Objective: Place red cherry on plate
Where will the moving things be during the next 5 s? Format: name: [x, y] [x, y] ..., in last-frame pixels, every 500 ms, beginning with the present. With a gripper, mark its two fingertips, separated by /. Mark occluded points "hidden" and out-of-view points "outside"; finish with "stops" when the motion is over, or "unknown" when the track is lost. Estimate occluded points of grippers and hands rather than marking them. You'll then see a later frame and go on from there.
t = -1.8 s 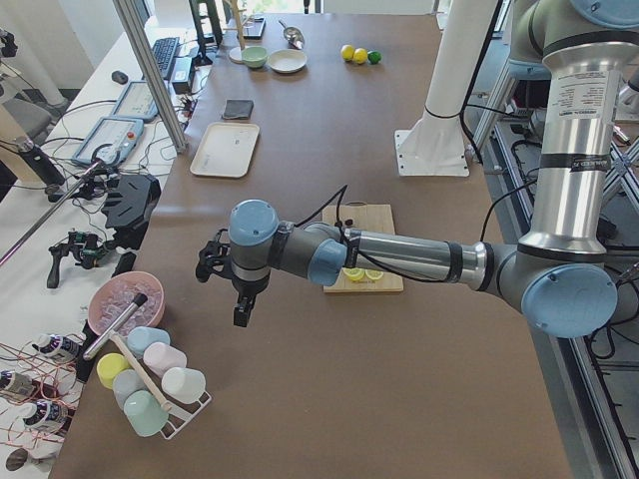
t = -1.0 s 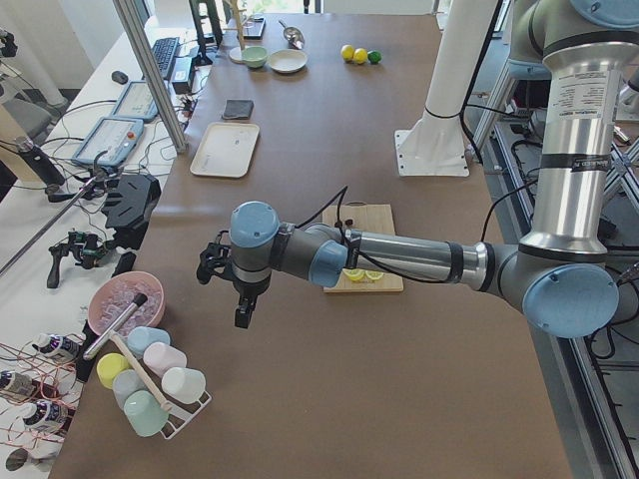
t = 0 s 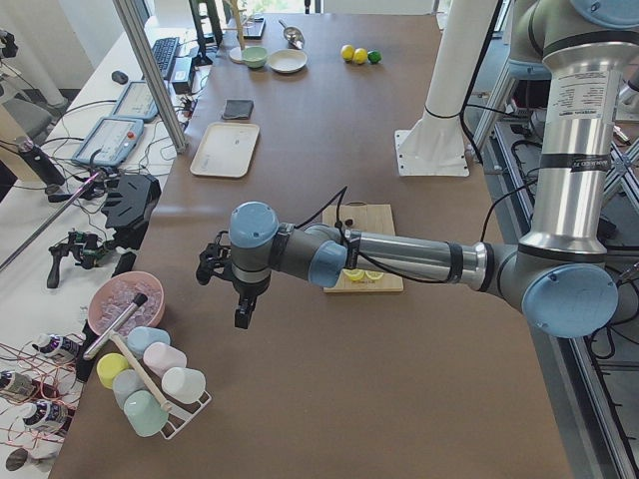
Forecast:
robot's left gripper: [245, 323]/[256, 290] [244, 321]/[255, 288] [242, 306]/[254, 274] [238, 310]/[249, 277] [235, 317]/[247, 284] stops
robot's right gripper: [310, 16]/[311, 9] [307, 29]/[308, 21] [303, 42]/[304, 34] [298, 48]/[299, 39] [294, 54]/[295, 44] [299, 55]/[300, 45] [298, 55]/[301, 48] [300, 55]/[300, 54] stops

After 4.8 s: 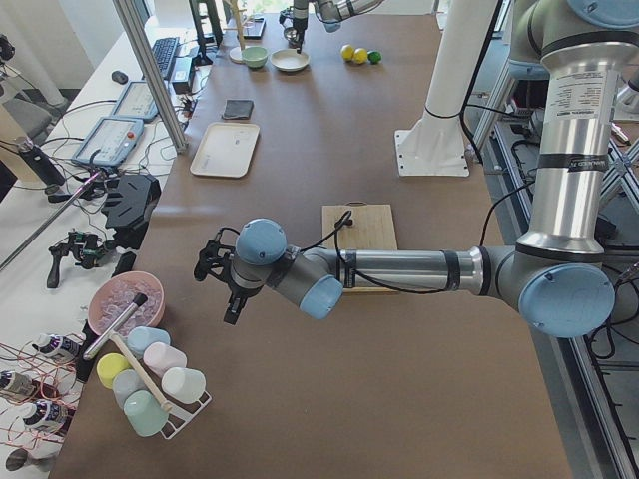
cream round plate: [290, 60] [292, 62] [294, 64] [293, 70] [289, 81] [286, 91] [291, 109] [296, 126] [303, 137] [307, 147] [307, 147]
robot's left gripper: [232, 315]/[246, 282] [231, 314]/[245, 282] [230, 312]/[244, 280] [230, 312]/[244, 280] [230, 314]/[244, 282] [229, 304]/[240, 272] [240, 267]/[248, 238] [269, 226]/[274, 200] [289, 202]/[293, 177] [294, 198]/[297, 174] [302, 198]/[305, 175]
robot's right gripper: [301, 55]/[302, 54] [302, 55]/[302, 54] [303, 56]/[303, 55] [300, 55]/[300, 55] [293, 61]/[293, 60] [292, 81]/[292, 81] [295, 104]/[295, 104] [304, 116]/[304, 116] [313, 128]/[313, 128] [310, 134]/[311, 132] [298, 124]/[304, 118]

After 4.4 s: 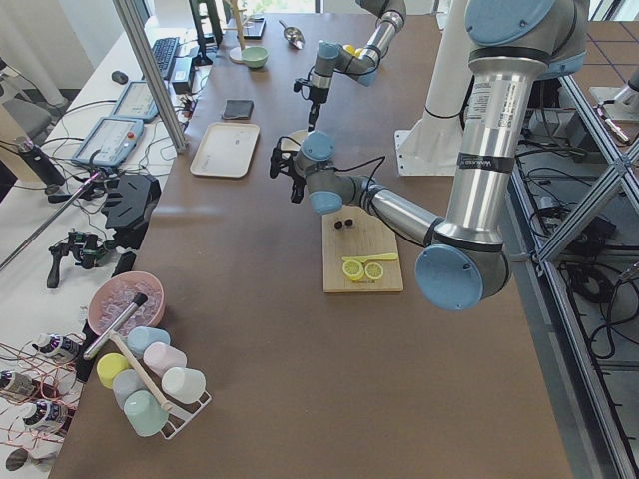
pair of dark red cherries: [343, 224] [343, 224] [343, 224] [343, 224] [343, 224] [343, 224] [343, 223] [338, 220] [319, 193] [309, 165] [311, 148]
robot's left gripper: [294, 198]/[297, 174] [299, 198]/[302, 175] [319, 197]/[321, 177] [333, 213]/[334, 195] [348, 225]/[350, 207] [350, 228]/[351, 216] [349, 228]/[350, 220] [346, 221]/[346, 219] [323, 198]/[324, 196] [314, 164]/[314, 162] [317, 146]/[317, 144]
robot's right gripper: [311, 133]/[312, 131] [301, 127]/[306, 121] [289, 108]/[295, 103] [283, 100]/[290, 96] [282, 100]/[289, 96] [282, 100]/[289, 96] [282, 100]/[289, 96] [281, 98]/[288, 94] [280, 85]/[287, 80] [287, 67]/[292, 59] [295, 60]/[299, 51]

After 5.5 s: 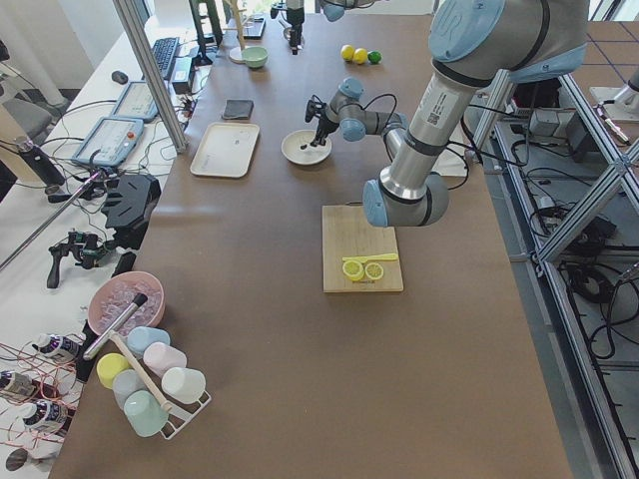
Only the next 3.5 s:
robot's left gripper: [314, 147]/[315, 145] [306, 148]/[308, 137] [270, 155]/[278, 138] [234, 187]/[247, 170] [213, 253]/[226, 230] [228, 305]/[240, 273] [248, 323]/[257, 288] [253, 326]/[261, 291]
robot's right gripper: [297, 57]/[301, 48] [300, 53]/[303, 45] [310, 41]/[312, 32] [314, 27]/[315, 19] [312, 17]/[314, 9] stops

